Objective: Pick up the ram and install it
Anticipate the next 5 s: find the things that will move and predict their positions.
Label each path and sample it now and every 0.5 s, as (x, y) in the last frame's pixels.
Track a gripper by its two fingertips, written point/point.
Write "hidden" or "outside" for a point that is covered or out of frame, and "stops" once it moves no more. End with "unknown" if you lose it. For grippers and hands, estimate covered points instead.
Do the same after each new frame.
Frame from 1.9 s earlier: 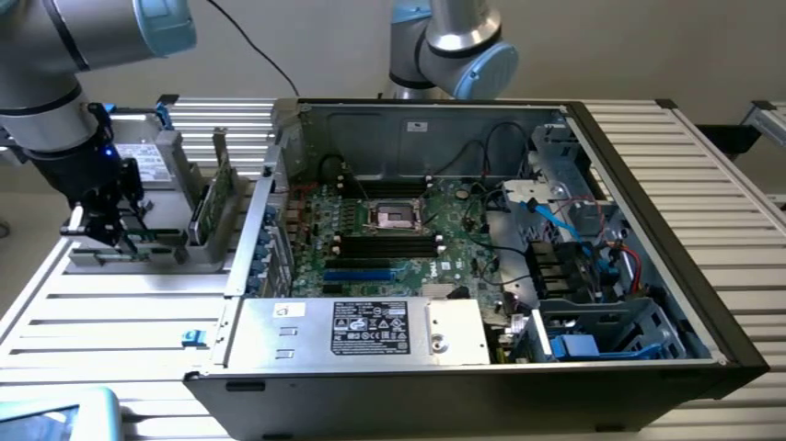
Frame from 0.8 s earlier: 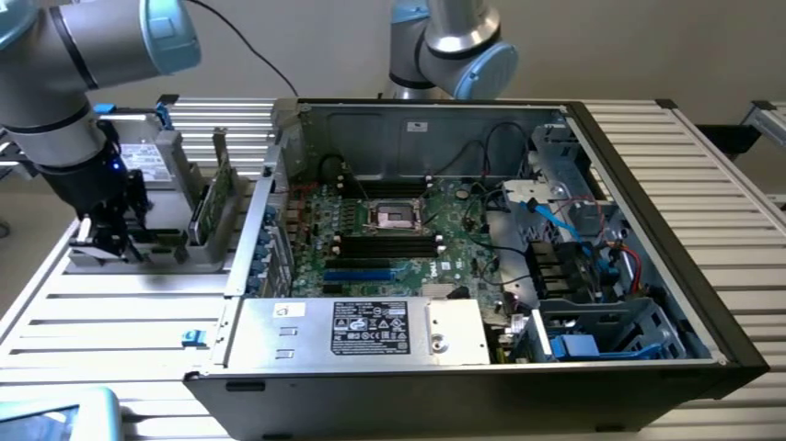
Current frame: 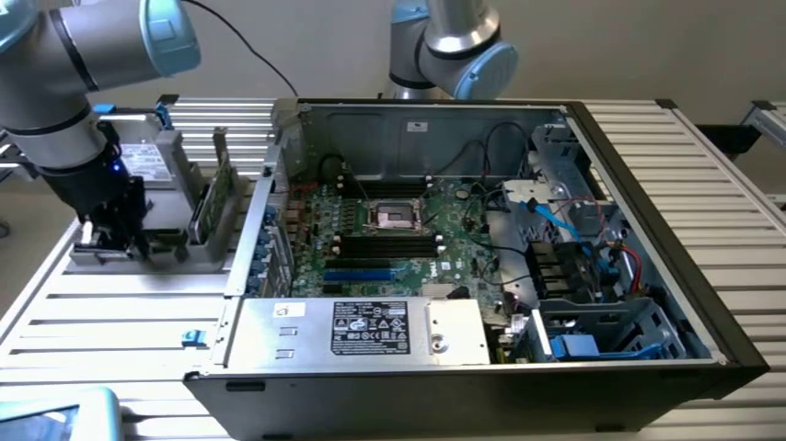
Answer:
green RAM stick: (125, 255) (121, 247) (112, 236) (101, 224) (92, 212) (83, 200) (86, 187) (95, 175) (104, 163) (117, 152) (129, 140)
black robot gripper: (144, 257)/(146, 252) (139, 249)/(142, 244) (131, 238)/(133, 233) (122, 225)/(124, 220) (113, 214)/(116, 209) (104, 203)/(108, 197) (106, 191)/(110, 185) (116, 179)/(120, 173) (125, 167)/(129, 160) (138, 156)/(141, 149) (150, 143)/(153, 137)

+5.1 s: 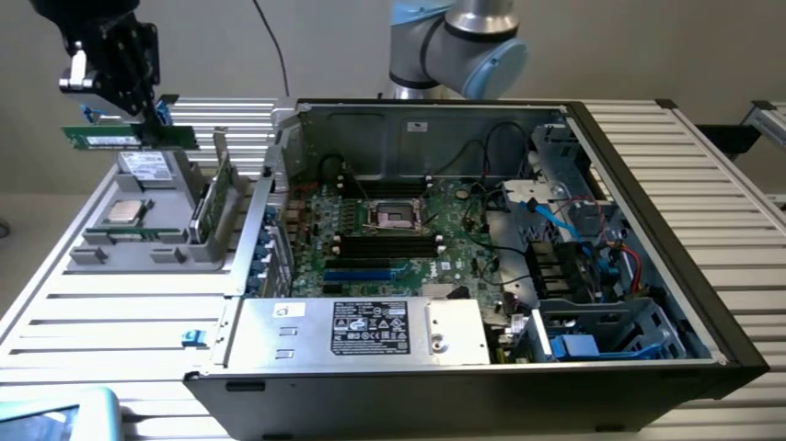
green RAM stick: (131, 137) (146, 129) (163, 123) (184, 122) (204, 121) (226, 120) (249, 120) (271, 120) (294, 123) (317, 127) (339, 129)
black robot gripper: (152, 141)/(156, 135) (168, 132)/(171, 126) (185, 127)/(187, 121) (205, 126)/(208, 119) (225, 124)/(228, 118) (247, 124)/(249, 118) (269, 124)/(271, 118) (292, 124)/(294, 118) (315, 127)/(316, 120) (338, 130)/(339, 124) (360, 132)/(360, 126)

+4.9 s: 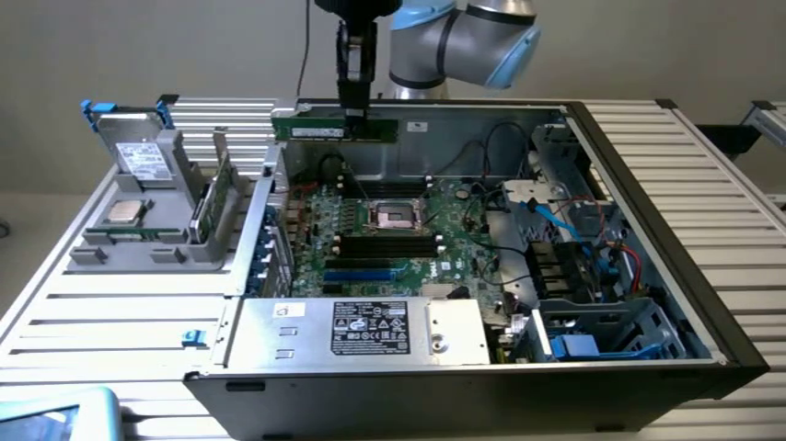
green RAM stick: (335, 130) (355, 128) (369, 123) (381, 118) (388, 116) (392, 115) (392, 115) (392, 116) (392, 119) (392, 125) (392, 132)
black robot gripper: (356, 132)/(356, 126) (375, 130)/(376, 124) (389, 126)/(389, 120) (401, 122)/(401, 116) (408, 120)/(408, 114) (411, 119)/(411, 113) (411, 119)/(411, 113) (411, 120)/(411, 114) (411, 123)/(411, 117) (411, 129)/(411, 123) (411, 135)/(411, 129)

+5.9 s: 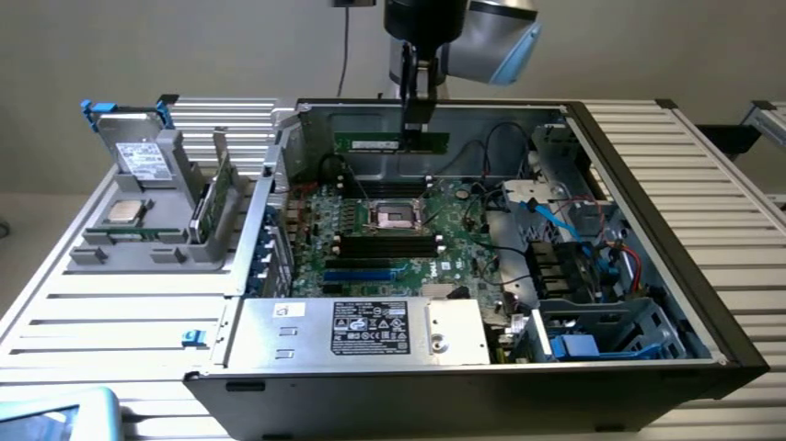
green RAM stick: (392, 143) (391, 149) (391, 155) (391, 158) (391, 160) (391, 167) (390, 174) (390, 181) (390, 188) (389, 196) (389, 202)
black robot gripper: (410, 146)/(410, 140) (410, 151)/(410, 145) (410, 157)/(410, 151) (410, 160)/(410, 154) (410, 163)/(410, 157) (409, 169)/(409, 163) (409, 176)/(409, 170) (408, 183)/(408, 177) (408, 191)/(408, 185) (408, 198)/(408, 192) (407, 204)/(407, 198)

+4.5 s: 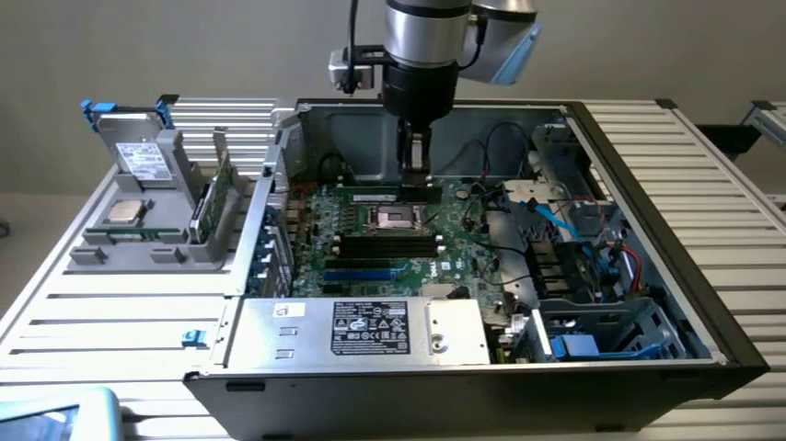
green RAM stick: (389, 196) (389, 202) (389, 206) (389, 210) (389, 214) (389, 219) (389, 224) (388, 228) stops
black robot gripper: (408, 198)/(408, 192) (407, 204)/(407, 198) (407, 208)/(407, 202) (406, 212)/(406, 206) (405, 216)/(405, 210) (405, 221)/(405, 215) (405, 225)/(405, 219) (404, 230)/(404, 224) stops

